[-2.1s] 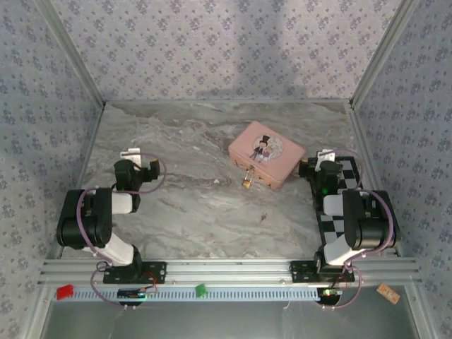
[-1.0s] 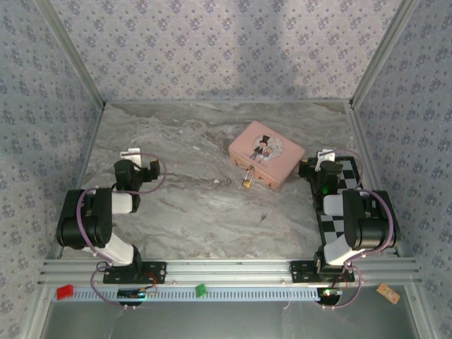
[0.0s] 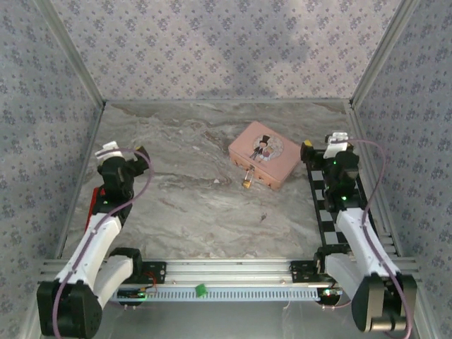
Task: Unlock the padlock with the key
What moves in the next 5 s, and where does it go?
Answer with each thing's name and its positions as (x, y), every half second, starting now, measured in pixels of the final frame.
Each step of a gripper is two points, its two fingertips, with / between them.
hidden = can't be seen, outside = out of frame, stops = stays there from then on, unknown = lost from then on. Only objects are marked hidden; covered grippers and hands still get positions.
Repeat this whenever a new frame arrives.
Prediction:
robot's left gripper: (113, 160)/(138, 149) (135, 187)/(152, 173) (153, 191)/(171, 182) (148, 193)/(167, 187) stops
robot's right gripper: (308, 142)/(336, 142) (297, 165)/(317, 174) (266, 203)/(286, 205) (260, 211)/(277, 210) (260, 212)/(271, 211) (261, 214)/(269, 214) (263, 215)/(268, 214) (261, 217)/(264, 216) (258, 216)/(261, 216) (258, 216)/(263, 216) (257, 222)/(263, 222)

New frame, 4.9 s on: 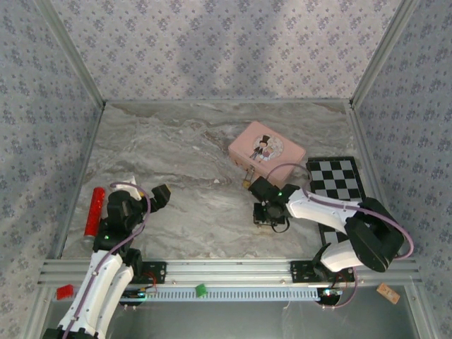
small metal key: hidden hidden hidden hidden hidden hidden (241, 191) (232, 180) (227, 181) (213, 183) (210, 184)
robot's left gripper: (146, 193)/(166, 186) (146, 193)/(166, 186) (146, 193)/(165, 186) (146, 193)/(165, 186) (146, 193)/(165, 186) (148, 194)/(167, 187) (170, 169)/(185, 169) (200, 164)/(215, 164) (206, 174)/(219, 166) (208, 174)/(216, 167) (211, 173)/(215, 169)
robot's right gripper: (259, 220)/(265, 221) (257, 223)/(263, 223) (258, 223)/(262, 223) (264, 225)/(267, 224) (263, 223)/(264, 223) (257, 209)/(257, 209) (243, 188)/(243, 188) (234, 182)/(234, 182) (233, 177)/(233, 177) (222, 179)/(222, 179) (219, 178)/(219, 178)

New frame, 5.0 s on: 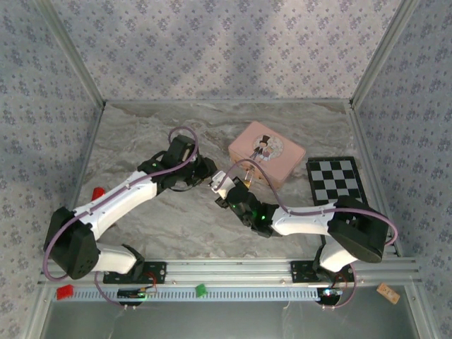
small metal key: (210, 184) (210, 184) (213, 179) (217, 174) (220, 172) (221, 171) (221, 171) (222, 171) (223, 171) (224, 171) (246, 173)
robot's left gripper: (211, 173)/(215, 169) (213, 172)/(214, 171) (213, 165)/(213, 165) (214, 167)/(214, 167) (219, 167)/(219, 168) (219, 164)/(220, 165) (220, 165)/(220, 165) (221, 165)/(221, 165) (222, 166)/(222, 166) (220, 163)/(222, 167) (174, 153)/(191, 151)
robot's right gripper: (218, 178)/(219, 178) (218, 178)/(218, 177) (213, 184)/(227, 172) (228, 175)/(239, 168) (222, 177)/(226, 172) (224, 175)/(225, 169) (224, 174)/(225, 170) (223, 174)/(224, 171) (223, 173)/(223, 172) (224, 173)/(224, 173) (253, 173)/(253, 173)

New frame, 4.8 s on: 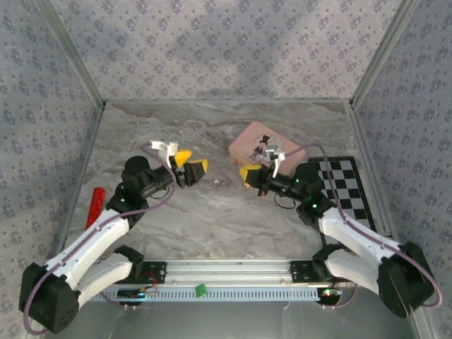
small metal key: (238, 169) (259, 178) (270, 182) (270, 183) (270, 184) (269, 184) (268, 183) stops
brass padlock: (248, 179) (248, 179) (248, 179) (249, 180) (250, 181) (239, 182) (226, 182) (212, 183) (212, 181) (213, 179) (213, 177)
pink tin case: (266, 154) (266, 154) (266, 154) (266, 154) (266, 154) (248, 154) (225, 154) (202, 153) (198, 153) stops
robot's left gripper: (192, 153)/(206, 161) (185, 151)/(203, 147) (231, 163)/(247, 167) (242, 174)/(254, 177) (252, 179)/(255, 179) (245, 180)/(247, 180) (204, 178)/(206, 177) (207, 181)/(212, 178) (206, 181)/(214, 178) (211, 177)/(215, 175) (211, 178)/(213, 177)
robot's right gripper: (241, 170)/(241, 170) (263, 179)/(263, 179) (273, 181)/(273, 181) (274, 185)/(274, 185) (274, 185)/(274, 185) (273, 186)/(273, 186) (270, 186)/(270, 186) (268, 184)/(268, 184) stops

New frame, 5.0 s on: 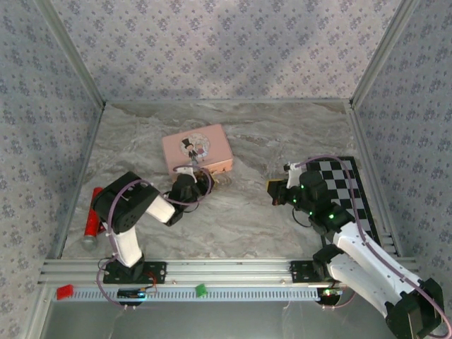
small metal key: (266, 181) (255, 186) (244, 190) (234, 189) (229, 182) stops
pink tin case: (198, 153) (198, 152) (201, 148) (208, 143) stops
robot's left gripper: (211, 178)/(213, 177) (210, 178)/(212, 177) (214, 171)/(215, 170) (219, 170)/(219, 169) stops
robot's right gripper: (268, 182)/(268, 182) (260, 185)/(260, 185) (244, 195)/(244, 195) (237, 191)/(237, 191) (232, 185)/(232, 185) (233, 180)/(233, 180) (231, 184)/(231, 184) stops

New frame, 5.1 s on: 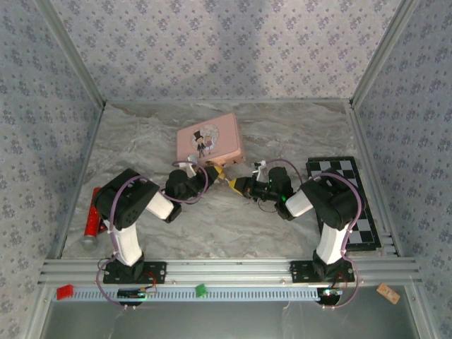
brass padlock: (220, 172) (221, 173) (221, 173) (221, 173) (221, 174) (222, 174) (222, 175) (223, 176) (224, 177) (225, 178) (226, 181)
pink tin case: (210, 143) (211, 143) (212, 143) (212, 143) (212, 143) (212, 144) (213, 144) (214, 145) (215, 147) (216, 149) (218, 151)
robot's left gripper: (220, 171)/(221, 170) (221, 171)/(221, 171) (221, 172)/(221, 171) (221, 171)/(221, 171) (221, 171)/(221, 171) (221, 171)/(222, 170) (222, 172)/(223, 172) (223, 173)/(223, 172) (223, 172)/(224, 171) (224, 174)/(225, 173) (226, 181)/(230, 177)

